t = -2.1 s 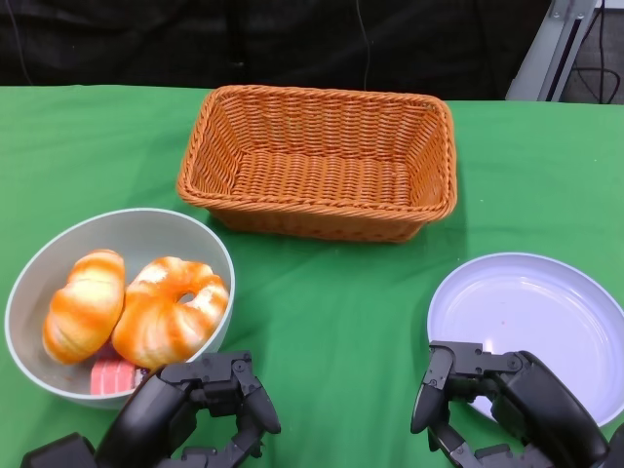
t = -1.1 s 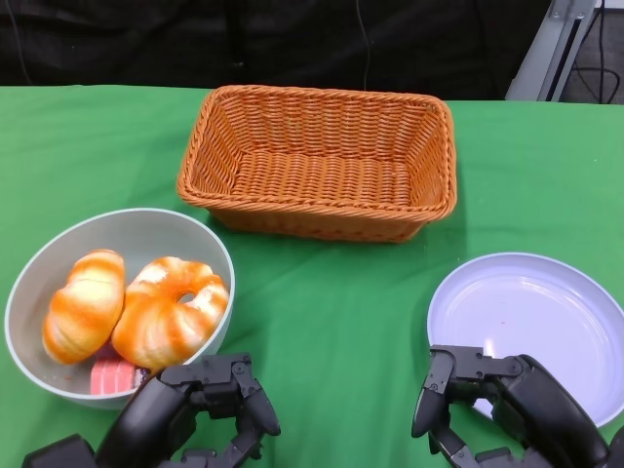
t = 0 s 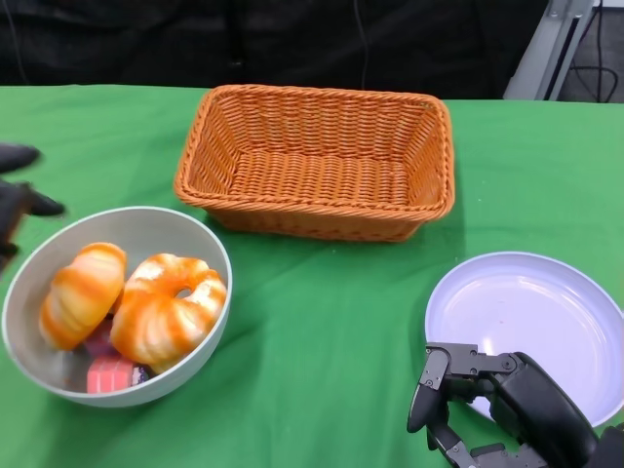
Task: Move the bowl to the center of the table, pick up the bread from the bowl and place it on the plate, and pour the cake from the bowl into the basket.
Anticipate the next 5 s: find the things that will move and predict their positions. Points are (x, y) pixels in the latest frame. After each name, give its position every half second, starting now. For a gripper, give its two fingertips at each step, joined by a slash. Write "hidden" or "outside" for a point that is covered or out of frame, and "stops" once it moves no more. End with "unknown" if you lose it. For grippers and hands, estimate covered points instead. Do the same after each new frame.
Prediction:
grey bowl: (119, 306) (119, 306) (119, 306) (124, 306) (141, 305) (165, 302) (212, 310) (264, 323) (284, 332) (304, 340) (300, 341)
ring-shaped bread: (84, 296) (84, 296) (84, 296) (89, 296) (106, 297) (129, 296) (173, 305) (222, 318) (242, 325) (261, 332) (257, 332)
ring-shaped bread: (170, 311) (170, 311) (170, 311) (175, 310) (192, 307) (218, 302) (264, 308) (315, 321) (334, 330) (354, 339) (350, 340)
left robot hand: (23, 186)/(38, 154) (14, 239)/(0, 171) (34, 270)/(15, 207) (53, 275)/(37, 223) (80, 273)/(60, 225) (103, 272)/(79, 228) (144, 283)/(120, 237) (190, 301)/(168, 250) (209, 307)/(187, 256) (228, 314)/(207, 261) (215, 312)/(185, 242)
right robot hand: (428, 421)/(410, 430) (427, 420)/(409, 429) (425, 421)/(408, 429) (422, 421)/(404, 430) (419, 421)/(401, 430) stops

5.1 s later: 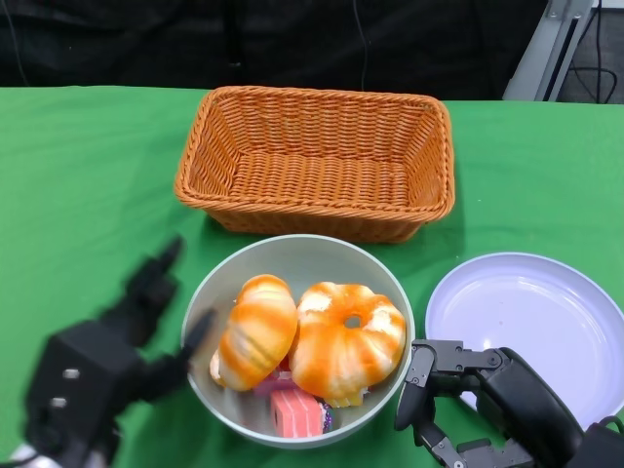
grey bowl: (299, 341) (299, 341) (299, 341) (299, 341) (299, 341) (299, 341) (299, 341) (297, 341) (288, 340) (283, 338) (281, 333)
ring-shaped bread: (256, 332) (256, 332) (256, 332) (256, 332) (256, 332) (256, 332) (256, 332) (255, 335) (249, 341) (244, 338) (248, 318)
ring-shaped bread: (349, 340) (349, 340) (349, 340) (349, 340) (349, 340) (349, 340) (349, 340) (347, 341) (338, 343) (332, 341) (326, 340)
left robot hand: (213, 311)/(180, 238) (175, 281)/(146, 197) (165, 288)/(147, 231) (155, 295)/(148, 266) (147, 302)/(147, 294) (146, 305)/(145, 296) (148, 303)/(148, 295) (142, 299)/(142, 290) (132, 291)/(132, 283) stops
right robot hand: (414, 419)/(398, 429) (415, 419)/(399, 429) (417, 407)/(395, 407) (418, 396)/(390, 384) (403, 389)/(364, 358) (330, 395)/(266, 317) (294, 367)/(238, 285) (278, 367)/(224, 285) (267, 378)/(213, 296) (255, 374)/(206, 300) (256, 352)/(214, 287)

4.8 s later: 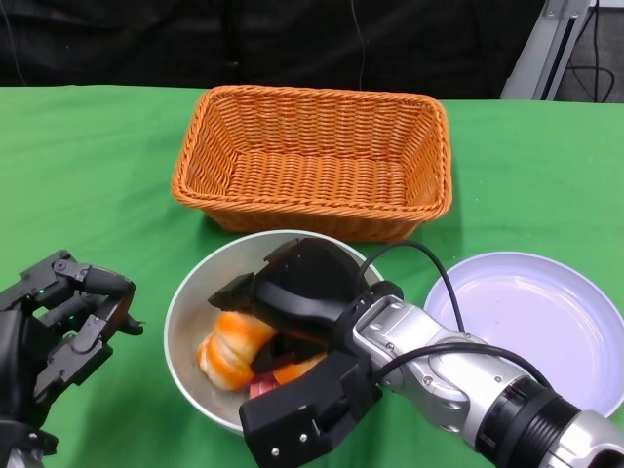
ring-shaped bread: (244, 333) (255, 294) (281, 256) (368, 243) (443, 266) (464, 306) (471, 311) (469, 292) (490, 265) (489, 292) (495, 340)
left robot hand: (134, 292)/(134, 286) (135, 293)/(136, 286) (137, 292)/(137, 285) (131, 294)/(130, 287) (123, 294)/(122, 286) (119, 292)/(119, 285) (115, 291)/(114, 284) (111, 291)/(110, 284) stops
right robot hand: (253, 367)/(210, 300) (265, 332)/(222, 268) (299, 302)/(249, 238) (391, 294)/(350, 228) (463, 314)/(433, 252) (481, 349)/(456, 290) (491, 361)/(468, 297) (495, 359)/(473, 284) (509, 367)/(494, 269) (514, 374)/(494, 284) (517, 374)/(492, 289)

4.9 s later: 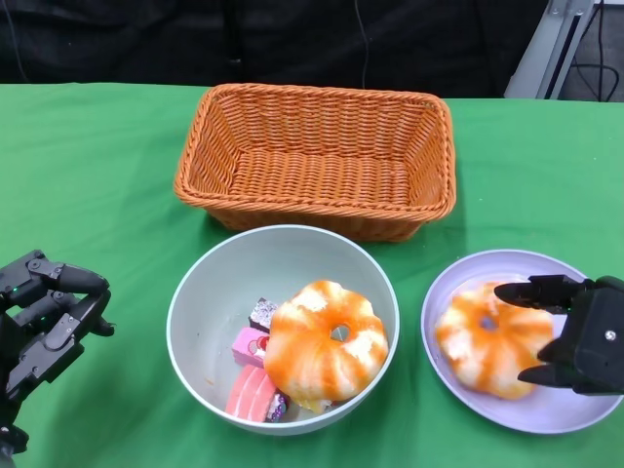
grey bowl: (283, 330) (283, 330) (283, 330) (283, 330) (283, 330) (283, 330) (283, 330) (282, 329) (279, 328) (277, 326) (272, 321)
ring-shaped bread: (326, 341) (326, 341) (326, 341) (326, 341) (326, 341) (326, 341) (325, 343) (321, 350) (316, 354) (312, 352) (305, 346)
left robot hand: (109, 292)/(107, 285) (111, 293)/(109, 286) (113, 298)/(111, 290) (118, 298)/(117, 290) (130, 296)/(130, 288) (138, 296)/(138, 288) (141, 296)/(140, 288) (139, 293)/(139, 285) (144, 297)/(145, 289) stops
right robot hand: (519, 376)/(494, 291) (510, 363)/(482, 281) (468, 364)/(422, 281) (401, 362)/(337, 255) (344, 340)/(288, 249) (322, 339)/(265, 263) (316, 347)/(264, 285) (304, 357)/(263, 305) (294, 357)/(253, 310) (291, 354)/(250, 309) (286, 348)/(247, 303)

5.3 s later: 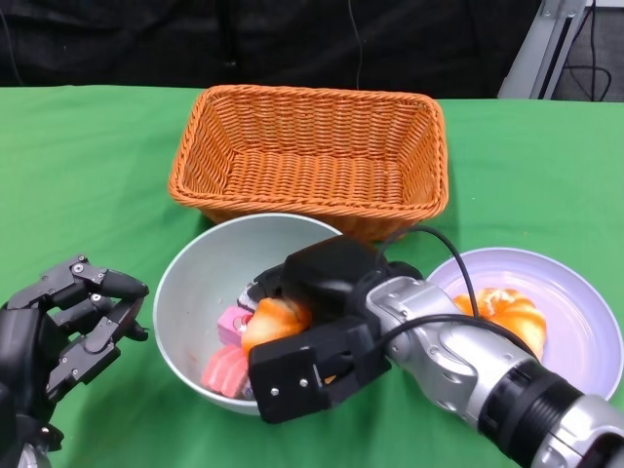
grey bowl: (267, 315) (268, 300) stops
ring-shaped bread: (298, 338) (299, 310) (295, 285) (292, 259) (373, 278) (454, 296) (521, 312) (529, 317) (537, 322) (535, 317) (532, 309)
left robot hand: (144, 298)/(147, 291) (143, 299)/(149, 292) (143, 299)/(149, 292) (143, 299)/(149, 292) (138, 299)/(143, 291) (132, 298)/(137, 290) (127, 297)/(131, 290) (123, 297)/(127, 289) (120, 296)/(123, 289) stops
right robot hand: (283, 343)/(247, 296) (282, 320)/(253, 263) (277, 299)/(250, 236) (272, 278)/(247, 209) (352, 291)/(332, 226) (431, 305)/(417, 243) (497, 316)/(488, 257) (507, 315)/(502, 257) (517, 314)/(517, 257) (530, 291)/(531, 232) (544, 262)/(545, 202)

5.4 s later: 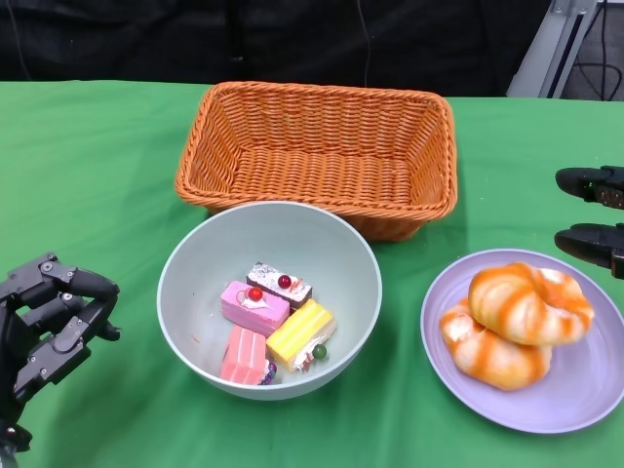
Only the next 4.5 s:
left robot hand: (116, 297)/(118, 290) (116, 297)/(117, 290) (116, 302)/(119, 294) (149, 356)/(183, 302) (175, 396)/(233, 310) (175, 381)/(227, 318) (175, 366)/(221, 326) (171, 359)/(216, 334) (150, 383)/(216, 341) (152, 393)/(219, 353)
right robot hand: (556, 239)/(557, 177) (548, 212)/(529, 163) (509, 307)/(487, 295) (505, 324)/(482, 335) (501, 339)/(476, 368) (495, 343)/(471, 372) (489, 348)/(465, 375) (483, 351)/(461, 379) stops

